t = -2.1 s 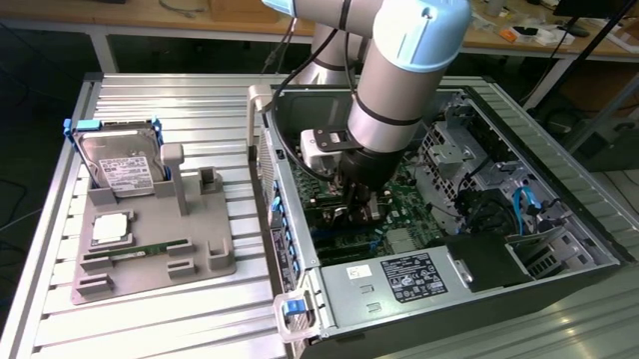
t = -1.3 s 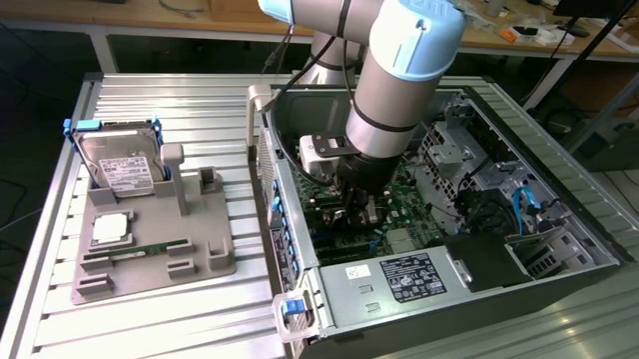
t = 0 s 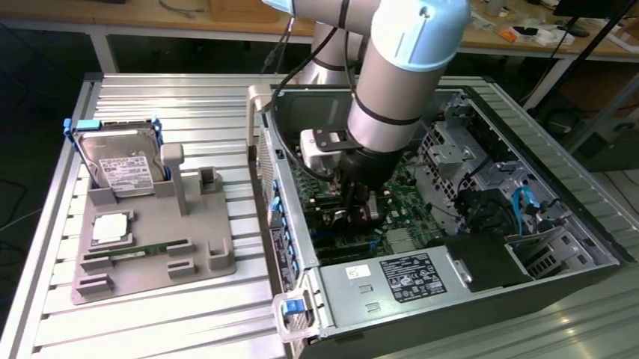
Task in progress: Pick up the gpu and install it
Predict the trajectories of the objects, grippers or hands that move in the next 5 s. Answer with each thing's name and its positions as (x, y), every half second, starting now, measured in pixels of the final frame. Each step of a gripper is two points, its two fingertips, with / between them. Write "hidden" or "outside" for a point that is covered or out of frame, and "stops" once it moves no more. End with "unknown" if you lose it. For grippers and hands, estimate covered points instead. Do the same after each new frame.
gripper: (345, 208)/(350, 220) (348, 203)/(352, 216) (351, 199)/(355, 212) (353, 197)/(358, 210) (357, 196)/(362, 209) (359, 196)/(364, 209) (360, 200)/(362, 205) stops

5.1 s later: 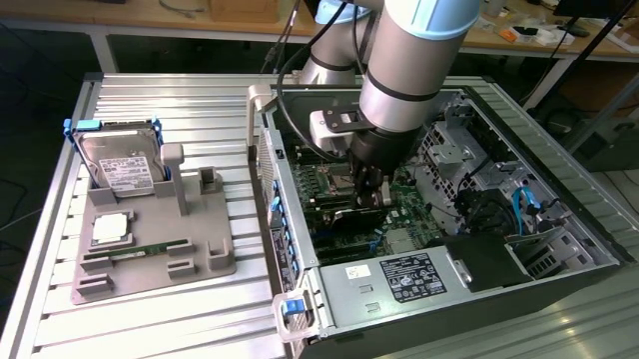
gripper: (357, 203)/(357, 203) (347, 204)/(347, 205) (337, 205)/(338, 206) (336, 202)/(336, 203) (336, 199)/(336, 199) (332, 198)/(332, 199) (325, 197)/(325, 197) (323, 194)/(323, 194) (321, 190)/(321, 191) (316, 191)/(316, 191) (313, 191)/(313, 191)

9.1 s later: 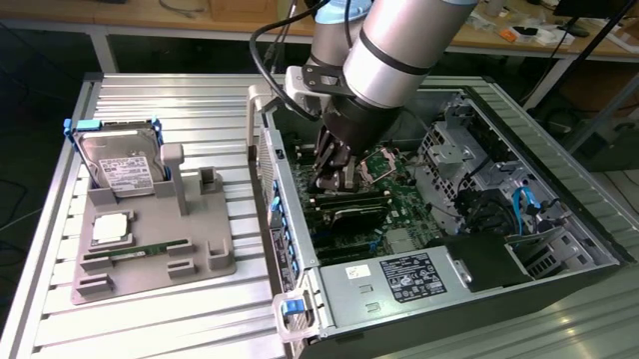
gripper: (317, 187)/(317, 188) (319, 188)/(319, 188) (321, 189)/(321, 189) (317, 186)/(317, 187) (312, 187)/(312, 187) (309, 189)/(309, 189) (311, 195)/(311, 195) (311, 195)/(311, 196) (307, 196)/(307, 196) stops

